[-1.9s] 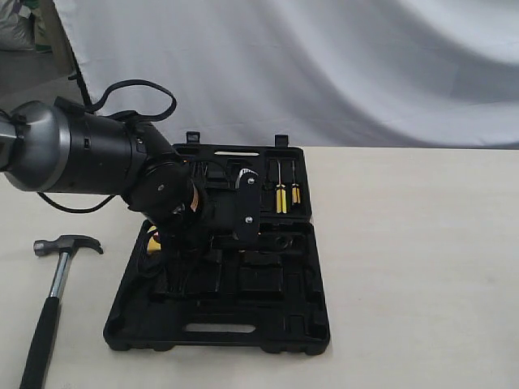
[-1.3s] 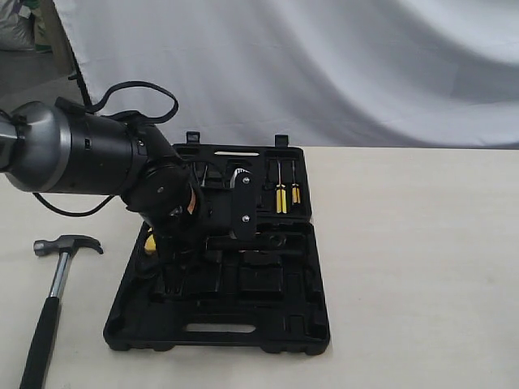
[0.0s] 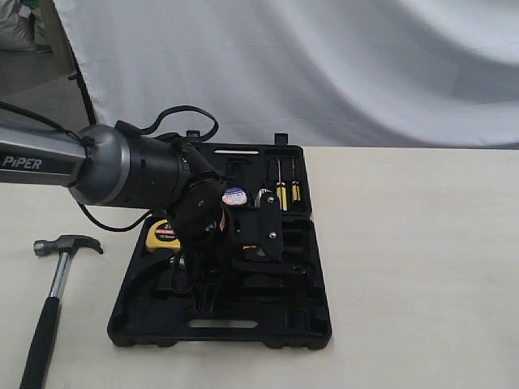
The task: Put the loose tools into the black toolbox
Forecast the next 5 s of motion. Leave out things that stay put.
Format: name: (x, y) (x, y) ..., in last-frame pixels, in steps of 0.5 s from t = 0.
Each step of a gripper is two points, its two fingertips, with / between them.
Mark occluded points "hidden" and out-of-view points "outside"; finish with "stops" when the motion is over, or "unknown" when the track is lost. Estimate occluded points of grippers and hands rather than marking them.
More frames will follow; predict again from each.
left gripper: (203, 314)/(204, 301) (210, 293)/(212, 284) (226, 312)/(227, 303) (232, 306)/(233, 297) (236, 294)/(237, 285) (195, 233)/(199, 228) (105, 230)/(115, 221) (74, 261)/(85, 252) (22, 298)/(45, 285) (0, 315)/(24, 308) (0, 315)/(29, 313)

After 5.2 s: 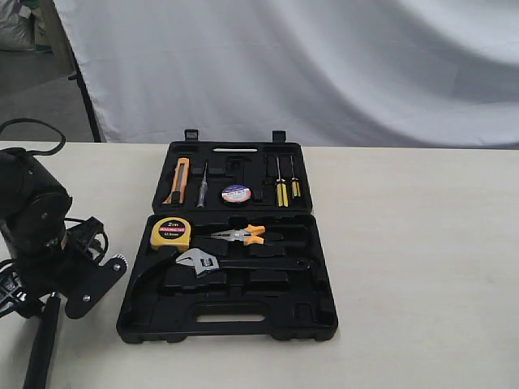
claw hammer with black handle: (53, 303) (50, 304) (41, 306) (56, 301) (126, 281) (158, 263) (178, 263) (155, 265) (140, 267) (135, 267) (136, 267)
left gripper: (0, 314)/(34, 312) (0, 319)/(34, 308) (0, 320)/(28, 311) (22, 320)/(39, 312) (79, 325)/(93, 301) (114, 313)/(122, 288) (144, 312)/(148, 285) (149, 312)/(155, 285) (99, 286)/(119, 262) (35, 292)/(63, 271) (48, 293)/(81, 268)

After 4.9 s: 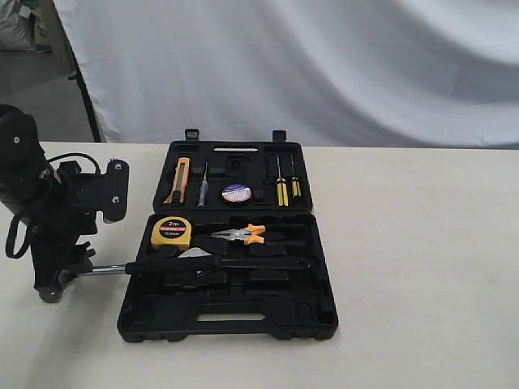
claw hammer with black handle: (135, 267) (138, 265) (138, 258) (140, 243) (185, 255) (227, 266) (227, 272) (226, 277) (226, 279) (226, 283) (225, 284)
left gripper: (47, 291)/(79, 267) (54, 301)/(88, 272) (57, 305)/(92, 273) (58, 291)/(94, 260) (114, 302)/(136, 272) (165, 313)/(174, 283) (167, 318)/(175, 288) (168, 324)/(176, 294) (170, 326)/(178, 297) (188, 310)/(192, 291) (206, 309)/(208, 293)

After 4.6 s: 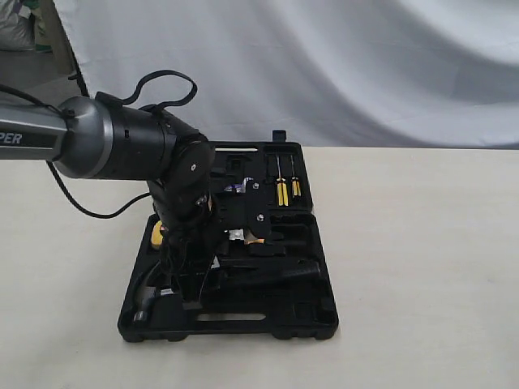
claw hammer with black handle: (225, 284) (225, 284) (225, 285) (225, 286) (225, 287) (219, 291) (217, 292) (217, 298) (217, 299) (217, 295) (217, 292)
left gripper: (192, 307)/(195, 290) (209, 309)/(211, 293) (219, 311)/(220, 296) (218, 312)/(220, 297) (218, 312)/(220, 297) (210, 311)/(212, 295) (212, 302)/(215, 289) (220, 321)/(222, 306) (221, 327)/(223, 311) (203, 312)/(206, 298) (172, 309)/(175, 294)

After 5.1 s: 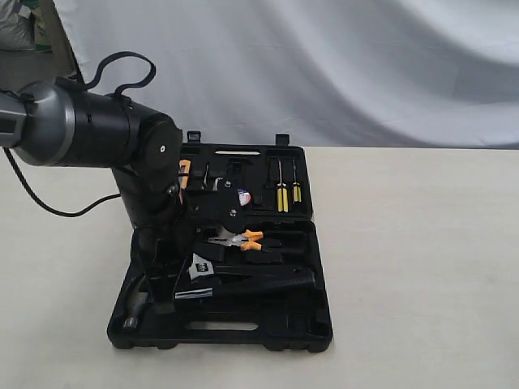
left gripper: (163, 312)/(165, 297) (166, 324)/(169, 308) (170, 315)/(172, 300) (175, 325)/(177, 310) (174, 329)/(176, 313) (174, 312)/(177, 297) (189, 329)/(191, 314) (185, 300)/(187, 288) (151, 291)/(157, 283) (135, 292)/(143, 284) (62, 224)/(66, 170)

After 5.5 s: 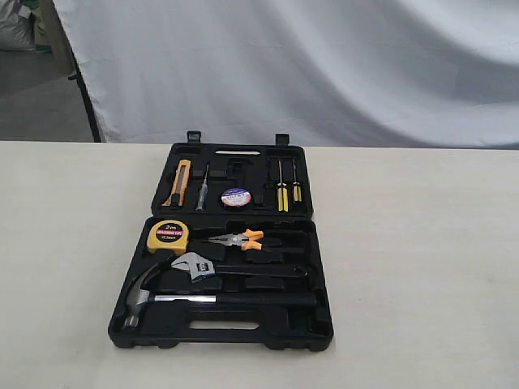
right gripper: outside outside outside outside outside outside outside outside (478, 326)/(489, 313) (491, 321)/(501, 308) outside

